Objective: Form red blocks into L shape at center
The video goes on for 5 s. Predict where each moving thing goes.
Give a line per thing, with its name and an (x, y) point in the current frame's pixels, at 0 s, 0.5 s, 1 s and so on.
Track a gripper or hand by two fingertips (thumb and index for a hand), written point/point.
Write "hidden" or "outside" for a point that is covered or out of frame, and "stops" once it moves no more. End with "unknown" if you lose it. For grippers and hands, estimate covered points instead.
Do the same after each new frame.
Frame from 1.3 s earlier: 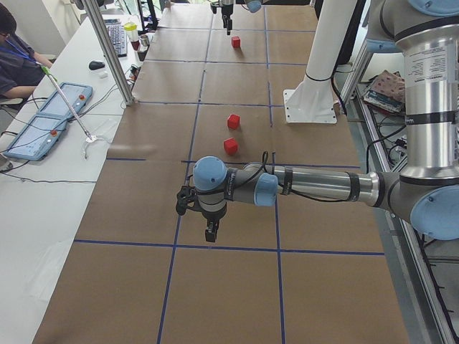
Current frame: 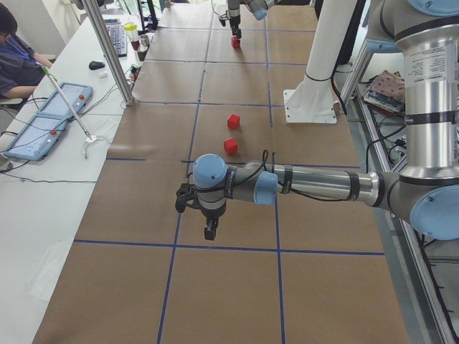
red cube: (236, 42) (236, 42) (234, 40) (233, 38) (232, 49) (231, 68) (229, 86) (231, 93) (233, 100) stops
robot's right gripper: (239, 45)/(235, 38) (240, 46)/(236, 40) (240, 47)/(237, 42) (239, 45)/(236, 41) (232, 49)/(230, 45) (231, 70)/(231, 65) (232, 92)/(233, 87) (233, 104)/(234, 98) (235, 106)/(236, 100) stops

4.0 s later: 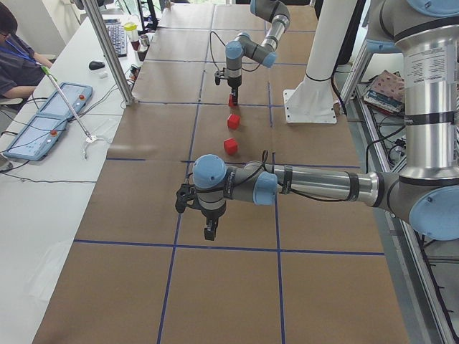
robot's left gripper: (212, 235)/(218, 211) (213, 236)/(218, 212) (213, 236)/(218, 212) (213, 236)/(218, 212) (213, 235)/(218, 211) (210, 223)/(217, 201) (190, 199)/(200, 179) (183, 180)/(194, 162) (190, 159)/(202, 142) (199, 128)/(208, 113) (221, 119)/(226, 107)
robot's right gripper: (235, 106)/(236, 100) (236, 107)/(236, 101) (236, 107)/(236, 101) (236, 107)/(236, 100) (232, 103)/(233, 93) (215, 84)/(216, 76) (203, 57)/(202, 50) (212, 30)/(209, 24) (237, 12)/(233, 7) (245, 8)/(243, 2) (245, 8)/(243, 2)

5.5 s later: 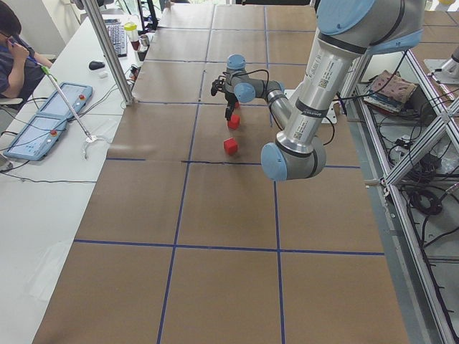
red cube: (233, 122) (233, 122) (233, 122) (231, 120) (225, 114) (219, 109) (219, 104) (219, 100) (221, 101) stops
robot's left gripper: (229, 121)/(233, 108) (228, 124)/(233, 112) (230, 128)/(234, 116) (231, 128)/(234, 119) (227, 125)/(230, 118) (217, 116)/(218, 109) (214, 108)/(214, 102) (219, 106)/(219, 100) (222, 107)/(222, 101) stops

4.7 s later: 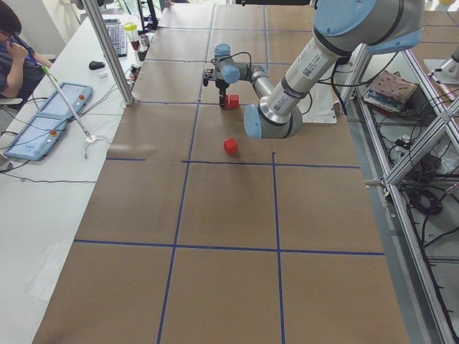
robot's left gripper: (223, 107)/(223, 101) (224, 107)/(224, 101) (224, 107)/(224, 101) (224, 107)/(225, 101) (224, 107)/(225, 101) (224, 107)/(224, 101) (224, 107)/(224, 101) (224, 107)/(224, 101) (222, 106)/(223, 96) (215, 101)/(217, 89) (212, 118)/(218, 106)

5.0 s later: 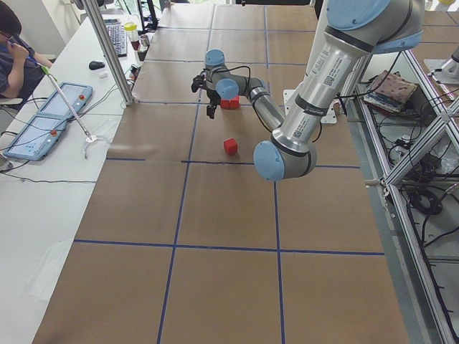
red cube: (230, 146) (230, 146) (230, 146) (230, 146) (230, 146) (230, 146) (230, 146) (230, 146) (229, 142) (224, 130) (219, 118)
person's hand: (14, 44)/(22, 46) (14, 44)/(21, 46) (14, 44)/(21, 46) (13, 44)/(21, 45) (13, 44)/(21, 45) (13, 44)/(21, 45) (14, 44)/(21, 45) (14, 44)/(21, 45) (16, 45)/(24, 47) (25, 50)/(32, 54) (34, 54)/(40, 60)
robot's left gripper: (212, 118)/(218, 106) (218, 132)/(224, 119) (225, 138)/(222, 124) (233, 142)/(225, 130) (237, 147)/(229, 135) (236, 151)/(229, 139) (236, 153)/(228, 143) (233, 155)/(227, 145) (231, 152)/(226, 145) (223, 135)/(217, 129) (221, 120)/(212, 116)

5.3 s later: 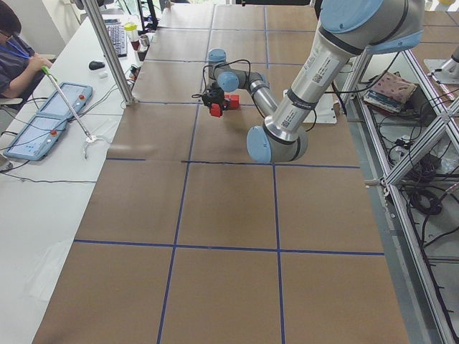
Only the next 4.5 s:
red cube: (216, 110) (218, 108) (220, 107) (222, 106) stops
robot's left gripper: (221, 116)/(212, 113) (226, 113)/(217, 112) (226, 111)/(217, 110) stops

